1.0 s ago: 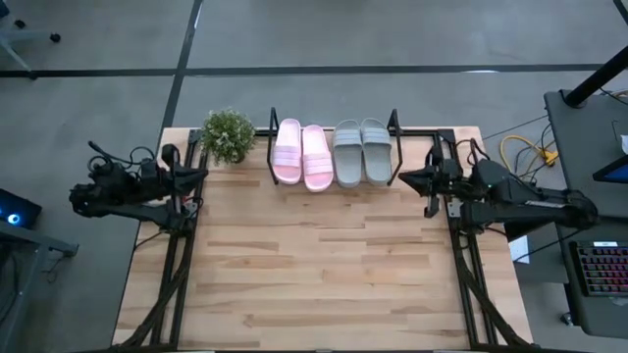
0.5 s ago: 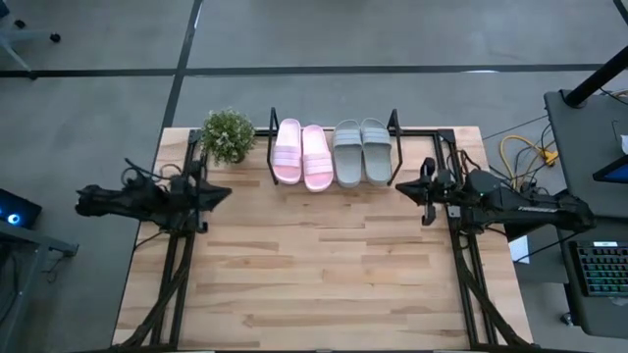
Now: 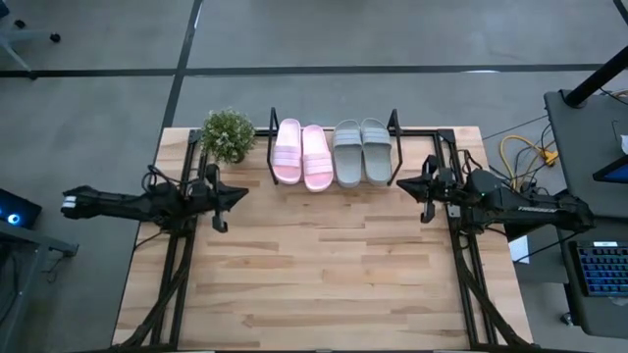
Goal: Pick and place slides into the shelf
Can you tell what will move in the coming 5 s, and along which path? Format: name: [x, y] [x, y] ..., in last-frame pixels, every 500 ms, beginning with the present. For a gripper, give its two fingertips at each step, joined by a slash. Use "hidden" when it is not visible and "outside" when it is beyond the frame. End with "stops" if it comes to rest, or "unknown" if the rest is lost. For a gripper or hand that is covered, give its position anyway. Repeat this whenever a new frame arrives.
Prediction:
robot's right gripper: [395, 182]/[395, 182] [394, 190]/[394, 190] [391, 191]/[391, 191] [393, 198]/[393, 198] [401, 196]/[401, 196] [396, 199]/[396, 199] stops

